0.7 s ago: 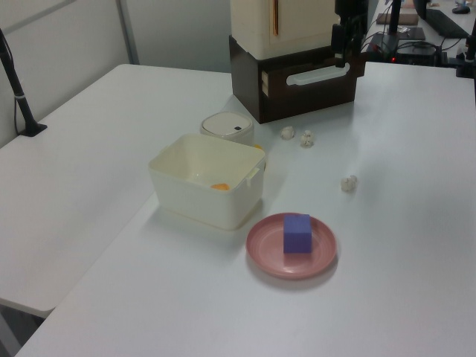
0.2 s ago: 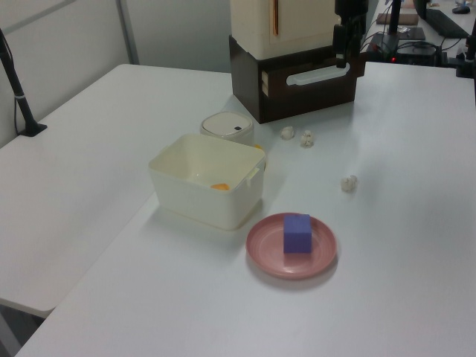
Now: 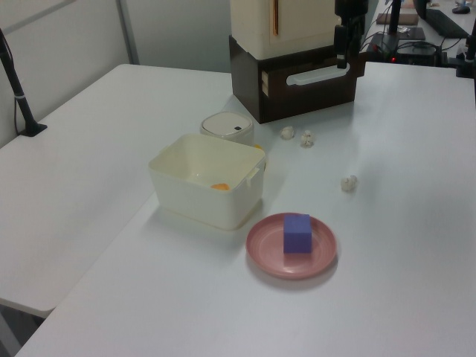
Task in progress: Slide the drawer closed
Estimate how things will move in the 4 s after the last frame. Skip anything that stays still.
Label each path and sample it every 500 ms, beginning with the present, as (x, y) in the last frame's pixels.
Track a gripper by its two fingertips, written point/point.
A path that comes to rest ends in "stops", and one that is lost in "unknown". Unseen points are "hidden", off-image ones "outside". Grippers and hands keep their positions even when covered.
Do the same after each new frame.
dark brown drawer with white handle: (313, 75) (313, 75) (313, 75) (313, 75) (313, 75) (310, 71) (307, 67) stops
gripper: (354, 55)/(342, 67) (354, 56)/(342, 68) (353, 62)/(341, 73) (345, 72)/(336, 77) (328, 94)/(316, 96) (319, 80)/(307, 81) (320, 75)/(307, 77) (340, 60)/(324, 71) (346, 51)/(332, 63)

